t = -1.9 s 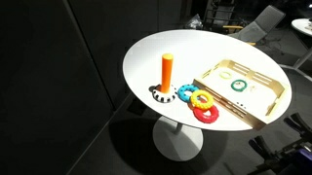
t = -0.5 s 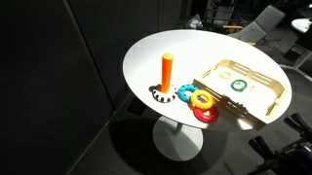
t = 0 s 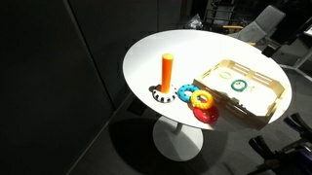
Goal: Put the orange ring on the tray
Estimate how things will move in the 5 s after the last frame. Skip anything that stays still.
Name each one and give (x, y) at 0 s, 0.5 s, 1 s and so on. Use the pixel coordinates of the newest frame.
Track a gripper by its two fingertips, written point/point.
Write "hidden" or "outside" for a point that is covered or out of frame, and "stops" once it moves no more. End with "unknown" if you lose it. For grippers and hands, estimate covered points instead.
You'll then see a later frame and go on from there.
gripper: (286, 44)/(267, 55) (285, 44)/(266, 54) (266, 55)/(248, 64) (242, 71)/(227, 79) (228, 82)/(215, 91) (226, 86)/(213, 95) (225, 88)/(212, 98) (216, 90)/(204, 100) (204, 94)/(191, 103) (199, 97)/(187, 107) (194, 102)/(188, 106)

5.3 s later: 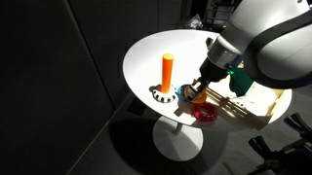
orange ring: (195, 94) (208, 85) (230, 94) (241, 98) (248, 100) (252, 101) stops
gripper: (192, 98)/(190, 99) (204, 88)/(202, 89) (226, 98)/(224, 99) (235, 100)/(233, 101) (243, 102)/(240, 102) (250, 101)/(238, 103) (254, 96)/(238, 97) (254, 96)/(240, 96) (253, 94)/(240, 96) (261, 85)/(243, 90) (272, 72)/(253, 78)

